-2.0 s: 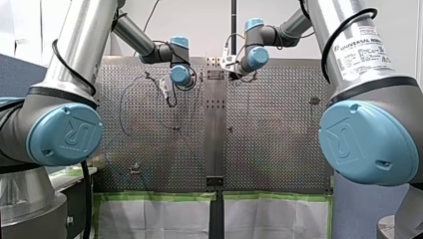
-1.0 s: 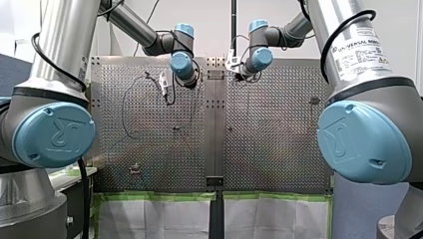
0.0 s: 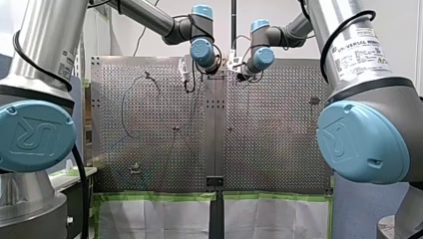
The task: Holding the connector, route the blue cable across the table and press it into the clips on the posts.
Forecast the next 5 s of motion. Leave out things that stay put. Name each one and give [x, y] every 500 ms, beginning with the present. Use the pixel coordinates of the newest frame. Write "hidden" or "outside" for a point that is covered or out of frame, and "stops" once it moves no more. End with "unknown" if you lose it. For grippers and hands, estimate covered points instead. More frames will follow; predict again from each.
thin blue cable: [163, 113] [163, 113] [163, 113] [163, 113] [163, 113] [163, 113] [164, 113] [165, 115] [167, 116] [169, 117] [171, 118]
robot's left gripper: [213, 66] [217, 73] [215, 77] [216, 74] [215, 75] [215, 76] [217, 84] [213, 96] [214, 107] [212, 118] [213, 125]
robot's right gripper: [239, 77] [239, 76] [239, 76] [239, 76] [239, 75] [239, 75] [238, 83] [240, 86] [243, 99] [245, 110] [248, 123]

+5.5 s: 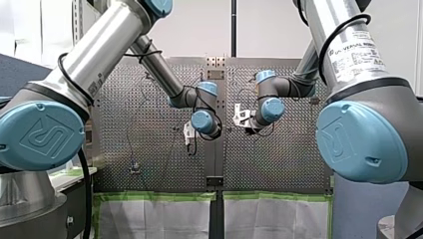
thin blue cable: [172, 119] [174, 119] [176, 119] [176, 118] [177, 118] [178, 118] [179, 118] [181, 117] [183, 116] stops
robot's left gripper: [217, 130] [218, 128] [219, 132] [216, 128] [218, 131] [218, 130] [218, 128] [227, 121] [242, 118] [247, 129] [252, 118]
robot's right gripper: [248, 130] [254, 128] [255, 129] [258, 125] [262, 127] [263, 124] [268, 124] [273, 124] [274, 122] [277, 120] [279, 122]

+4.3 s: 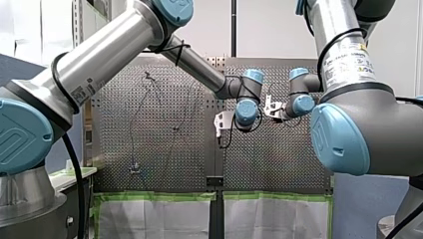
robot's left gripper: [245, 124] [252, 125] [252, 122] [250, 127] [249, 132] [249, 127] [251, 126] [248, 125] [245, 112] [248, 102] [251, 91]
robot's right gripper: [275, 118] [279, 122] [279, 121] [278, 121] [278, 121] [277, 121] [277, 121] [277, 117] [277, 103] [275, 88] [274, 76]

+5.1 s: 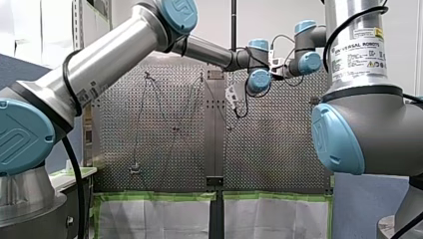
robot's left gripper: [251, 89] [250, 84] [246, 83] [243, 80] [241, 80] [244, 82] [244, 84] [245, 87] [251, 84] [247, 68] [239, 53]

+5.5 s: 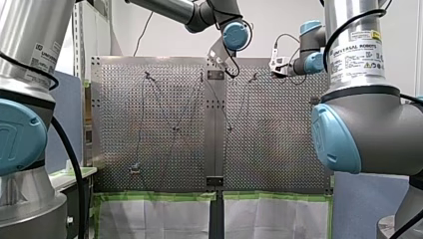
robot's left gripper: [235, 36] [231, 36] [236, 75] [228, 95] [204, 116] [194, 132] [181, 148] [176, 153] stops

